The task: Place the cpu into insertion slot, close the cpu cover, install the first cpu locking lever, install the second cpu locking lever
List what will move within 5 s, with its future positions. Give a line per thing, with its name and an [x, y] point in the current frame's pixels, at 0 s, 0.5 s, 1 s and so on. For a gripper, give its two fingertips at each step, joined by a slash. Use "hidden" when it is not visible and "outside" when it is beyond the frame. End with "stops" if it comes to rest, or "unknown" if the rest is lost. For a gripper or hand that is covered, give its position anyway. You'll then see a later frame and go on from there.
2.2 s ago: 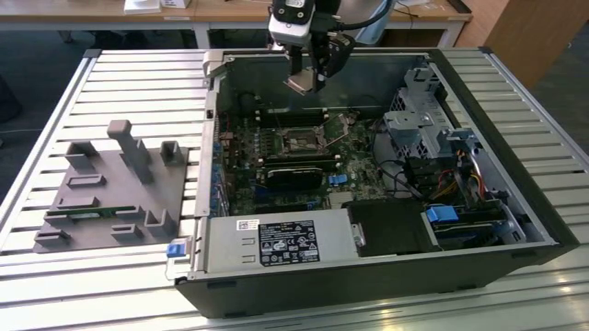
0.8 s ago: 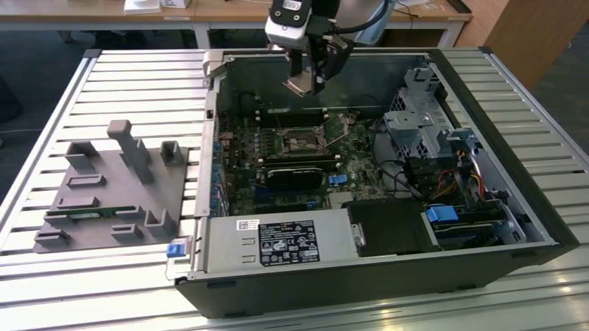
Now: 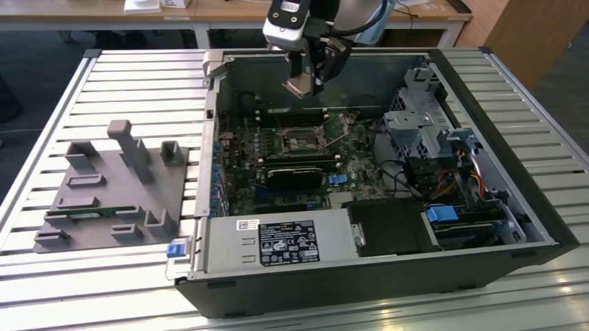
silver cpu chip: [301, 85] [300, 86] [300, 88] [299, 89] [300, 91] [301, 93] [301, 95] [301, 96] stops
gripper: [314, 99]/[297, 84] [313, 101]/[296, 86] [310, 103]/[295, 87] [310, 105]/[295, 90] [311, 107]/[297, 91] [314, 108]/[300, 92] [314, 110]/[300, 94] [313, 111]/[300, 95] [312, 112]/[300, 96] stops

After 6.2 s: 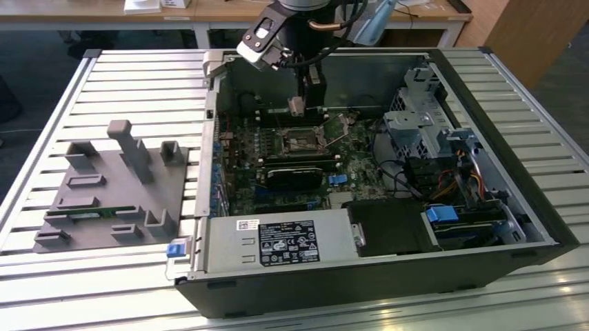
silver cpu chip: [303, 105] [303, 106] [303, 107] [304, 109] [304, 110] [304, 112] [303, 114] [303, 115] [303, 117] [303, 120] [303, 123]
gripper: [309, 121]/[304, 103] [309, 122]/[305, 105] [309, 123]/[305, 105] [309, 124]/[305, 106] [308, 125]/[305, 108] [307, 127]/[305, 109] [307, 128]/[304, 110] [306, 129]/[304, 111] [305, 131]/[304, 114] [304, 134]/[304, 117] [304, 136]/[303, 119]

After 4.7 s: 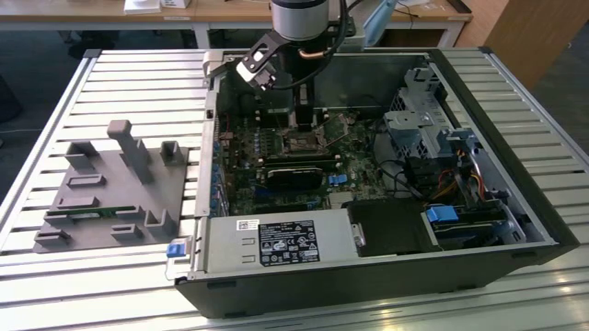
silver cpu chip: [303, 121] [303, 123] [302, 126] [302, 128] [302, 130] [302, 132] stops
gripper: [304, 135]/[303, 118] [304, 137]/[303, 120] [303, 138]/[303, 122] [303, 141]/[303, 124] [302, 143]/[302, 126] [303, 144]/[301, 127] stops

